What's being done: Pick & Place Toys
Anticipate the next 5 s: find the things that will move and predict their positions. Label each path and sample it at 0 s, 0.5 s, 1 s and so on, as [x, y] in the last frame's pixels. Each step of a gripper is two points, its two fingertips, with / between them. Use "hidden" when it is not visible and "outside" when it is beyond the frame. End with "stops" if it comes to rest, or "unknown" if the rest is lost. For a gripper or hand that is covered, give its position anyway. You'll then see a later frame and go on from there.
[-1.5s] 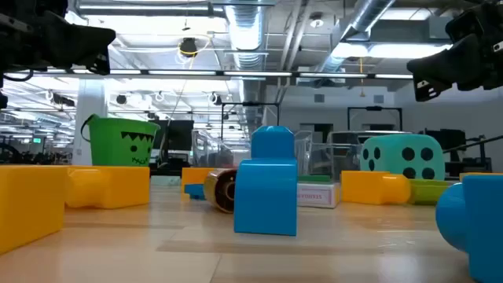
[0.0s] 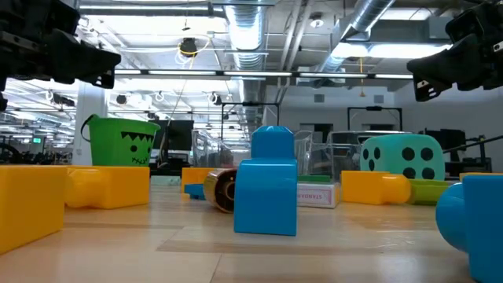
robot's left gripper: [120, 60]/[120, 60] [121, 70]/[121, 70] [130, 59]/[130, 59] [129, 7]/[129, 7] [130, 0]/outside [129, 2]/outside outside outside stops
robot's right gripper: [408, 67]/[408, 67] [408, 67]/[408, 67] [408, 66]/[408, 66] [410, 12]/[410, 12] outside outside/[377, 24] [410, 68]/[380, 93] [405, 123]/[380, 131] [405, 138]/[381, 142] [406, 136]/[382, 140] [400, 137]/[378, 140]

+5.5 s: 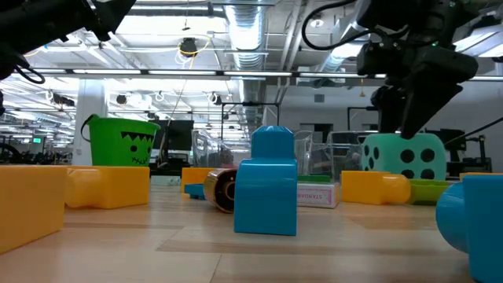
teal foam die: [403, 164] [404, 164] [404, 164] [403, 164] [403, 164] [403, 164] [405, 163] [415, 163] [415, 162] [408, 161] [409, 161]
robot's right gripper: [405, 143]/[382, 147] [408, 133]/[387, 138] [408, 135]/[387, 140] [407, 137]/[387, 140] [408, 150]/[389, 150] [406, 137]/[388, 141] [403, 144]/[387, 145] [426, 147]/[406, 150] [416, 144]/[396, 148] [410, 141]/[389, 146] [415, 158]/[394, 156]

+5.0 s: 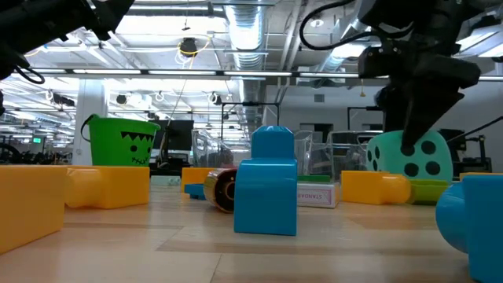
teal foam die: [409, 161] [410, 157] [413, 153] [413, 128] [381, 140] [350, 152] [347, 161] stops
robot's left gripper: outside outside outside outside outside outside outside outside outside [129, 1]/outside outside
robot's right gripper: [415, 158]/[394, 156] [409, 139]/[400, 140] [408, 131]/[402, 132] [397, 89]/[397, 89] [366, 62]/[366, 62] [358, 103]/[358, 103] [359, 102]/[359, 102] [366, 77]/[366, 78] [393, 52]/[385, 71] [416, 50]/[404, 74] [414, 42]/[401, 68]

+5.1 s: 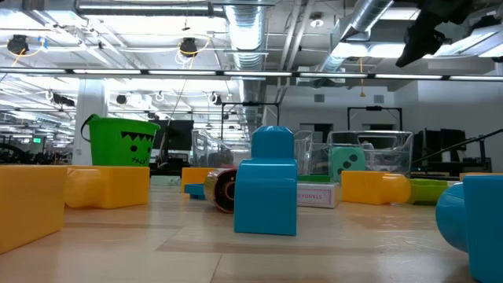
robot's right gripper: [410, 38]/[397, 65] [408, 36]/[395, 63] [402, 30]/[390, 59] [403, 29]/[392, 59] [406, 27]/[392, 58] [406, 27]/[391, 57] [405, 27]/[391, 57] [404, 29]/[388, 56] [404, 29]/[388, 56] [404, 29]/[388, 57] [399, 24]/[385, 53]

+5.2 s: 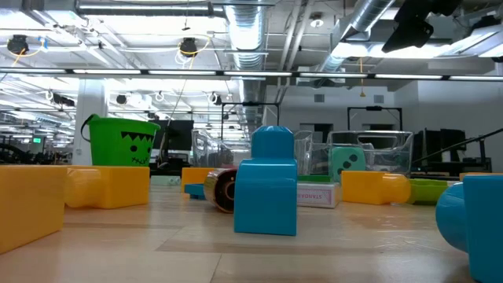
robot's right gripper: [397, 22]/[383, 52] [385, 14]/[377, 47] [377, 9]/[375, 46] outside/[369, 38] outside/[369, 9] outside/[369, 7] outside/[368, 7] outside/[369, 10] stops

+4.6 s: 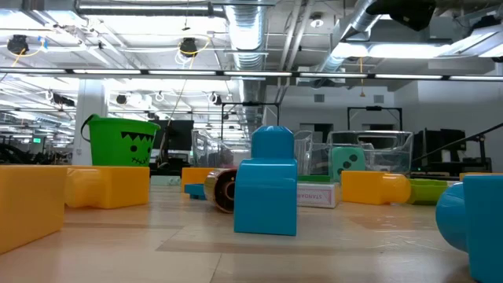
teal foam die: hidden hidden hidden hidden hidden [58, 66] [240, 51] [312, 60] [351, 95] [357, 120] [354, 144]
robot's left gripper: outside outside outside outside outside [86, 57]/[74, 21] [251, 41]/[265, 25] [304, 64]/[317, 47] [338, 96]/[357, 88] [344, 117]/[366, 111] [348, 118]/[370, 110]
robot's right gripper: outside/[369, 10] outside/[369, 10] outside/[369, 10] outside/[369, 10] outside/[369, 10] outside/[367, 10] [371, 3]/[365, 41] outside/[381, 7] outside/[391, 22] [379, 19]/[388, 33] [373, 34]/[385, 46]

